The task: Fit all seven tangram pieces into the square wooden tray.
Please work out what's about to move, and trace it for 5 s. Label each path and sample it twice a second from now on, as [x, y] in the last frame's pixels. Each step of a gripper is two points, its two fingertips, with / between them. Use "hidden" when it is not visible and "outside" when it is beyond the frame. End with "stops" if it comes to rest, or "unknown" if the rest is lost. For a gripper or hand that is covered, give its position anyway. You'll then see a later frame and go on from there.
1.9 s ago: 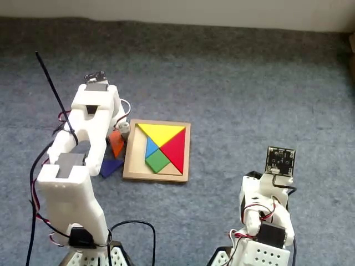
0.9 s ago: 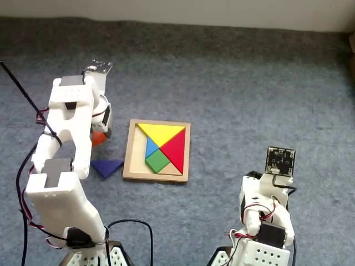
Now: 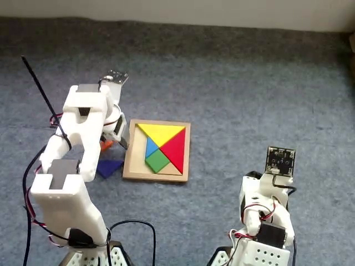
orange parallelogram piece: [105, 141] [104, 142] [95, 133] [107, 137] [109, 137] [114, 136] [120, 135] [120, 135] [119, 135] [121, 136] [135, 143]
left gripper: [101, 140]/[126, 149] [95, 142]/[119, 150] [89, 136]/[106, 140] [90, 131]/[114, 138] [83, 133]/[104, 141] [90, 132]/[110, 138] [103, 132]/[122, 138] [109, 134]/[127, 140] [110, 135]/[127, 141] [114, 137]/[130, 143] [129, 143]/[146, 150]

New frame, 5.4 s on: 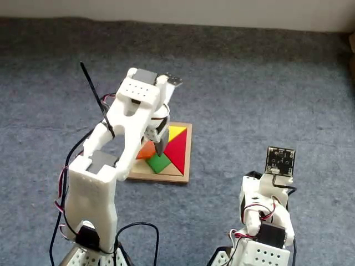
orange parallelogram piece: [147, 149] [145, 149] [143, 150] [143, 149] [141, 147] [137, 145] [133, 143] [132, 142] [132, 142] [134, 139] [137, 139]
green square piece: [159, 161] [159, 161] [159, 161] [159, 161] [157, 161] [154, 160] stops
small blue triangle piece: hidden hidden hidden hidden hidden hidden [141, 136] [141, 136] [141, 136] [142, 137] [146, 142]
left gripper: [141, 147]/[160, 156] [140, 150]/[156, 160] [138, 152]/[153, 163] [139, 151]/[153, 162] [134, 149]/[148, 159] [127, 147]/[143, 156] [120, 146]/[138, 152] [117, 144]/[137, 151] [113, 138]/[134, 145] [109, 137]/[130, 144] [104, 140]/[124, 146]

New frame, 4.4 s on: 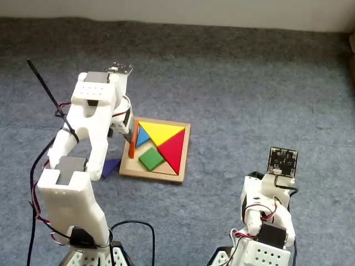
purple triangle piece: [106, 167] [106, 167] [106, 167] [106, 167] [106, 167] [106, 167] [106, 167] [106, 167] [106, 167] [100, 169] [86, 173]
small blue triangle piece: [141, 136] [145, 141] [148, 145] stops
left gripper: [110, 137]/[131, 144] [105, 140]/[125, 146] [102, 141]/[121, 146] [107, 139]/[127, 144] [112, 137]/[132, 142] [110, 134]/[129, 138] [106, 131]/[124, 134] [102, 143]/[118, 148] [98, 158]/[113, 167] [91, 166]/[104, 177] [80, 163]/[91, 174]

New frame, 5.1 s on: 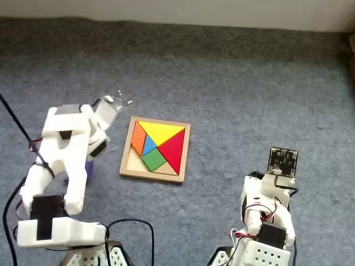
left gripper: [78, 163]/[89, 173] [73, 156]/[95, 170] [70, 167]/[91, 182] [72, 173]/[92, 188] [74, 175]/[89, 188] [72, 170]/[95, 177] [72, 169]/[100, 172] [73, 171]/[104, 173] [75, 172]/[105, 174] [77, 172]/[106, 174] [79, 171]/[106, 174]

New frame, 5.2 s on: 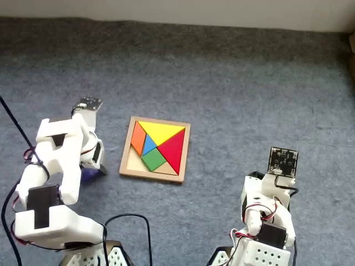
purple triangle piece: [89, 172] hidden hidden hidden [137, 163] [137, 163] [138, 162] [138, 163] [137, 165] [137, 165] [136, 162]
left gripper: [80, 171]/[106, 174] [100, 164]/[116, 173] [119, 157]/[126, 171] [132, 152]/[134, 169] [135, 151]/[139, 166] [128, 153]/[132, 165] [121, 155]/[126, 163] [118, 156]/[123, 162] [127, 156]/[132, 161] [130, 160]/[135, 166] [130, 164]/[135, 170]

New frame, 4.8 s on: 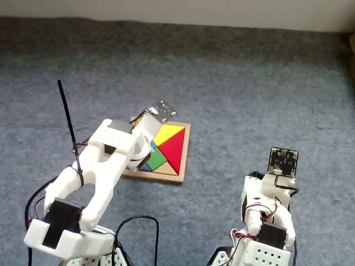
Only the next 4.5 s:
left gripper: [129, 165]/[134, 171] [126, 162]/[132, 168] [106, 157]/[113, 160] [85, 175]/[93, 177] [83, 184]/[91, 185] [84, 189]/[92, 190] [85, 191]/[93, 193] stops
right gripper: [267, 188]/[273, 189] [267, 188]/[273, 189] [267, 188]/[273, 189] [267, 188]/[273, 189] [267, 188]/[273, 189] [253, 191]/[260, 191] [243, 193]/[250, 193] stops

